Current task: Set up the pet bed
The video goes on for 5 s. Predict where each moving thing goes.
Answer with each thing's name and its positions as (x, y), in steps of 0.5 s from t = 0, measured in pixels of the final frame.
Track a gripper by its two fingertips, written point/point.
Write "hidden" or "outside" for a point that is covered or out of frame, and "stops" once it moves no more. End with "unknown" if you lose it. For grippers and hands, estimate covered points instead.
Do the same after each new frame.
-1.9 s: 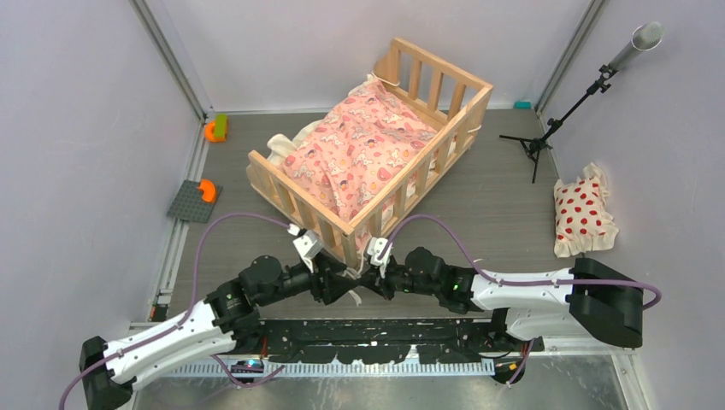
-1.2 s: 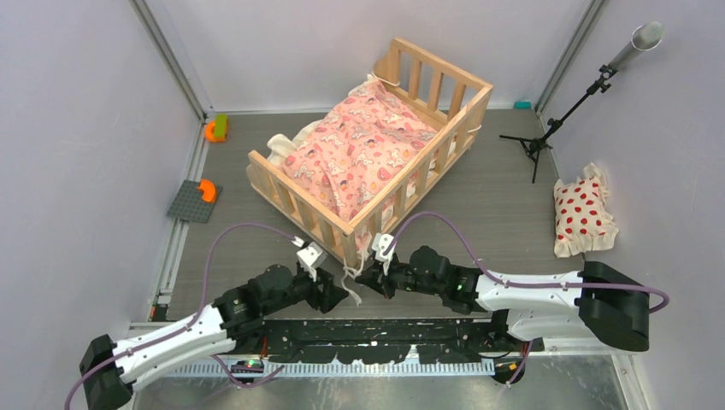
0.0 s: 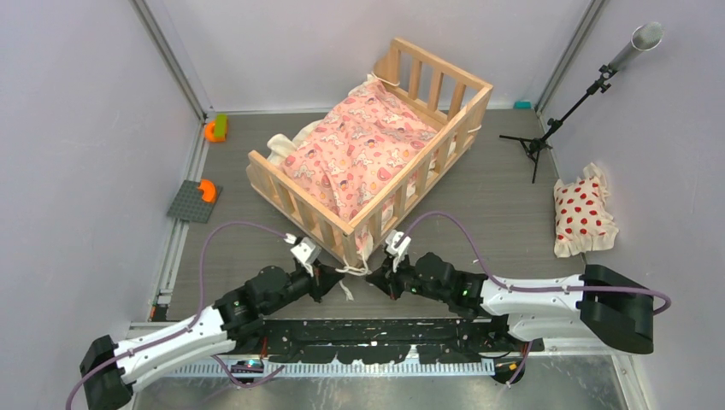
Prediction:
robot's left gripper: (342, 272)/(343, 272) (333, 266)/(334, 266) (331, 268)/(332, 269) (328, 266)/(329, 267) (323, 265)/(323, 266) (321, 265)/(332, 273) (327, 265)/(340, 277) (298, 248)/(322, 253) (292, 251)/(316, 257) stops
robot's right gripper: (368, 275)/(368, 275) (385, 273)/(385, 272) (404, 272)/(405, 272) (414, 270)/(414, 270) (415, 270)/(415, 270) (424, 271)/(428, 271) (427, 264)/(447, 264) (431, 194)/(459, 201) (393, 171)/(420, 178) (391, 175)/(412, 181) (391, 176)/(410, 181)

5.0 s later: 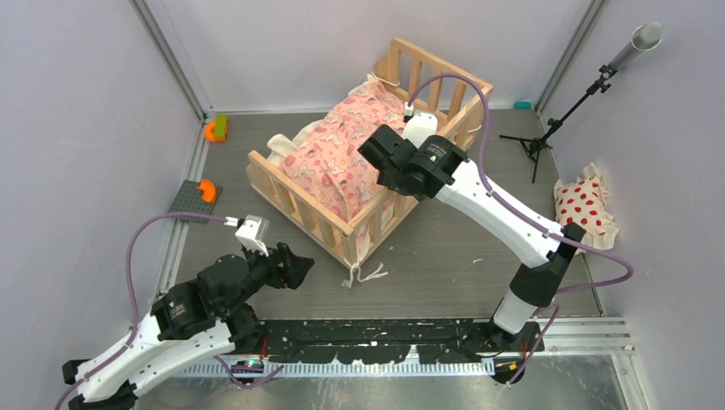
wooden slatted pet bed frame: (372, 154) (372, 154) (385, 166) (390, 171) (388, 171) (372, 178) (350, 189) (345, 177) (341, 164) stops
pink patterned mattress with ties: (358, 157) (358, 157) (374, 172) (380, 177) (379, 179) (361, 190) (336, 203) (330, 191) (327, 179) stops
robot's left gripper: (289, 252)/(313, 258) (286, 253)/(310, 259) (266, 246)/(286, 254) (267, 247)/(287, 254) (272, 249)/(293, 256) (263, 245)/(282, 253) (262, 245)/(283, 253) (267, 247)/(288, 255) (272, 248)/(299, 258) (282, 247)/(310, 257) (318, 245)/(348, 253)
robot's right gripper: (391, 176)/(410, 181) (393, 176)/(411, 179) (433, 183)/(450, 184) (449, 189)/(468, 191) (456, 189)/(465, 190) (444, 191)/(454, 188) (412, 156)/(420, 151) (405, 129)/(412, 123) (394, 110)/(403, 101) (415, 87)/(438, 74) (460, 142)/(482, 142)

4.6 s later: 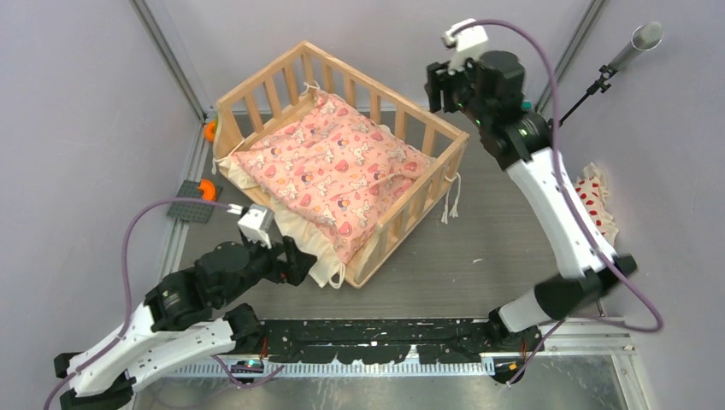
pink patterned mattress with ties: (326, 178) (326, 177) (326, 177) (327, 166) (327, 158) stops
robot's left gripper: (288, 246)/(317, 256) (321, 245)/(350, 252) (340, 246)/(355, 250) (347, 218)/(348, 218) (341, 183)/(342, 183) (329, 164)/(330, 164) (326, 162)/(327, 162) (325, 161)/(326, 161) (307, 158)/(323, 155) (298, 164)/(309, 166) (331, 184)/(337, 190)
robot's right gripper: (427, 86)/(452, 76) (459, 150)/(481, 150) (464, 173)/(485, 174) (458, 187)/(477, 184) (424, 181)/(439, 174) (340, 189)/(354, 178) (331, 195)/(345, 185) (331, 196)/(334, 195) (332, 180)/(333, 179) (340, 170)/(341, 170) (334, 175)/(334, 175)

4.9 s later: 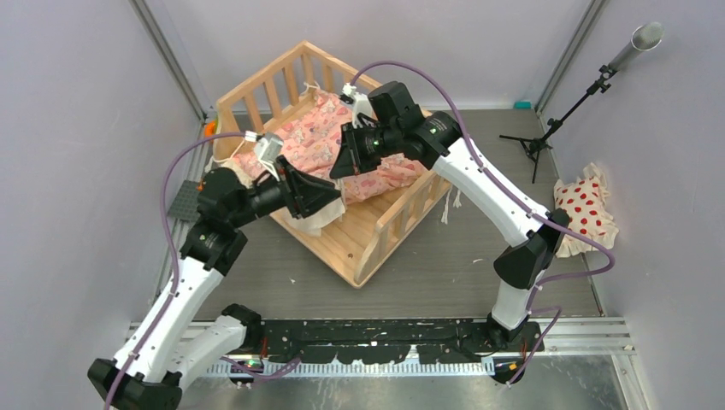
robot's left gripper: (334, 185)/(340, 191) (351, 206)/(354, 208) (334, 204)/(337, 206) (329, 193)/(342, 200) (336, 189)/(347, 197) (347, 194)/(349, 196) (349, 198)/(350, 199) (355, 200)/(355, 200) (371, 201)/(372, 201) (390, 208)/(391, 208) (393, 216)/(393, 217)
robot's right gripper: (334, 175)/(334, 175) (334, 174)/(335, 174) (334, 174)/(335, 174) (335, 175)/(335, 175) (334, 176)/(334, 176) (333, 177)/(334, 177) (338, 176)/(347, 173) (373, 177)/(384, 168) (407, 211)/(414, 206) (407, 236)/(409, 233) (400, 235)/(402, 232)

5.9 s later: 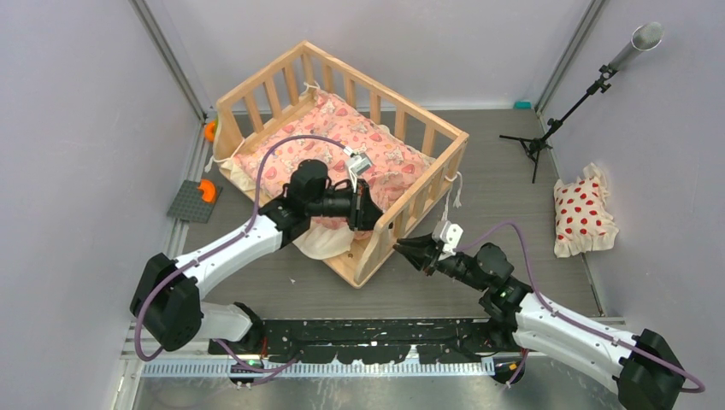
robot's left gripper: (392, 224)/(393, 225) (393, 224)/(394, 225) (394, 224)/(394, 225) (394, 224)/(394, 225) (393, 223)/(394, 225) (392, 223)/(393, 225) (392, 224)/(393, 225) (381, 228)/(382, 228) (363, 258)/(364, 259) (362, 289)/(362, 289) (360, 308)/(360, 308)
robot's right gripper: (394, 245)/(397, 240) (390, 243)/(394, 235) (387, 241)/(391, 233) (388, 234)/(388, 234) (395, 224)/(395, 224) (397, 225)/(397, 225) (397, 223)/(397, 223) (398, 223)/(399, 223) (404, 222)/(404, 222) (411, 233)/(411, 233) (421, 246)/(421, 245)

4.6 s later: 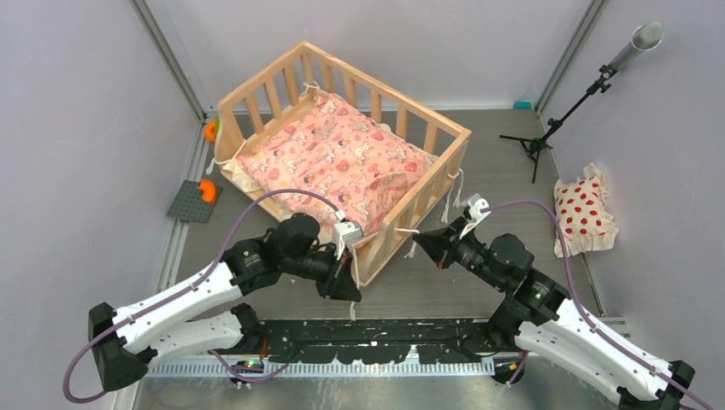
robot's left gripper: (360, 297)/(361, 298) (365, 306)/(366, 307) (389, 292)/(390, 293) (389, 274)/(390, 274) (365, 257)/(366, 257) (348, 270)/(349, 270) (340, 287)/(341, 287) (356, 293)/(357, 293) (368, 292)/(369, 292) (376, 290)/(377, 290) (376, 288)/(377, 289)
robot's right gripper: (414, 235)/(415, 235) (423, 250)/(424, 249) (423, 265)/(423, 265) (422, 267)/(423, 267) (421, 272)/(422, 272) (402, 281)/(402, 281) (387, 279)/(387, 279) (388, 276)/(388, 276) (382, 268)/(383, 268) (369, 272)/(369, 272) (371, 277)/(371, 277)

